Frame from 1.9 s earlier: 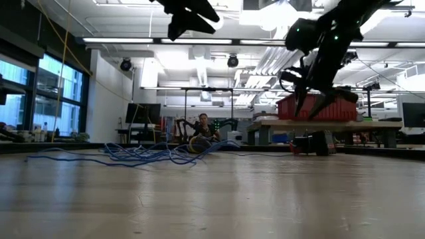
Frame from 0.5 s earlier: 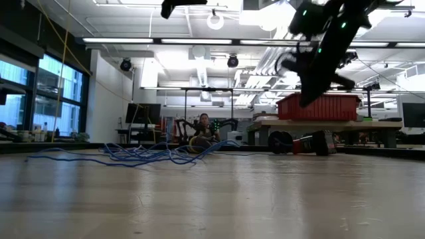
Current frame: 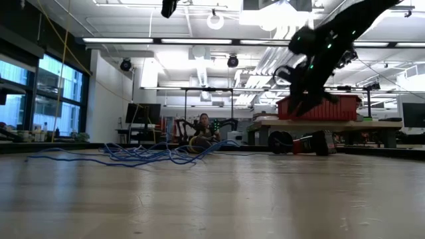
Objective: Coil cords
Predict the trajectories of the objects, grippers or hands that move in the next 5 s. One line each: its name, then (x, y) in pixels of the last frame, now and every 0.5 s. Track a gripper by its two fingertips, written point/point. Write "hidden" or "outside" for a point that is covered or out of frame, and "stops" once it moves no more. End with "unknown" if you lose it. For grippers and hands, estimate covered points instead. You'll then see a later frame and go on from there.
blue cord: (148, 154) (148, 154) (148, 154) (145, 155) (142, 155) (146, 152) (155, 146) (158, 143) stops
robot's right gripper: (290, 114)/(297, 117) (276, 123)/(284, 125) (280, 135)/(288, 136) (287, 128)/(287, 128) (274, 20)/(274, 20) outside outside outside outside outside outside

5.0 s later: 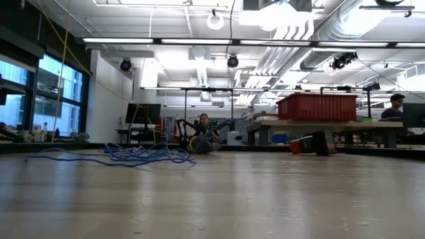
blue cord: (156, 141) (155, 141) (150, 145) (133, 153) (131, 153) (138, 148) (143, 143) stops
robot's right gripper: outside outside/(224, 4) outside outside outside outside outside outside outside outside outside

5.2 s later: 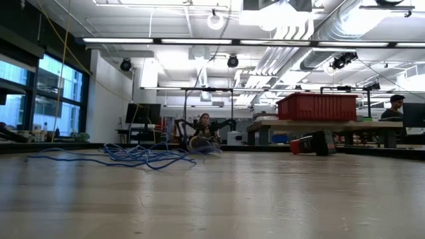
blue cord: (145, 141) (143, 139) (144, 139) (144, 139) (144, 139) (144, 139) (143, 140) (138, 139) (137, 135) (138, 140) (125, 147)

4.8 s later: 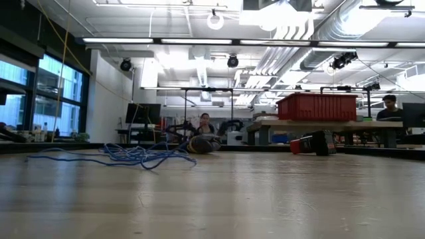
blue cord: (131, 150) (116, 143) (116, 134) (120, 131) (120, 131) (120, 131) (120, 131) (120, 130) (117, 130) (116, 131) (122, 132)

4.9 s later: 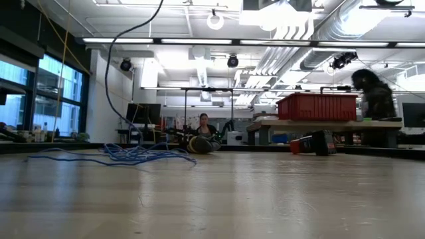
blue cord: (122, 131) (122, 133) (129, 145) (135, 141) (138, 138) (137, 138) (137, 139) (136, 139) (136, 137) (135, 135) (120, 152)

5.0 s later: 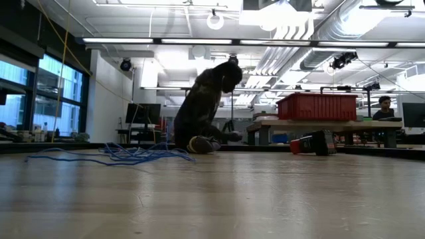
blue cord: (120, 152) (124, 137) (125, 136) (126, 135) (127, 134) (130, 134) (130, 135) (129, 135) stops

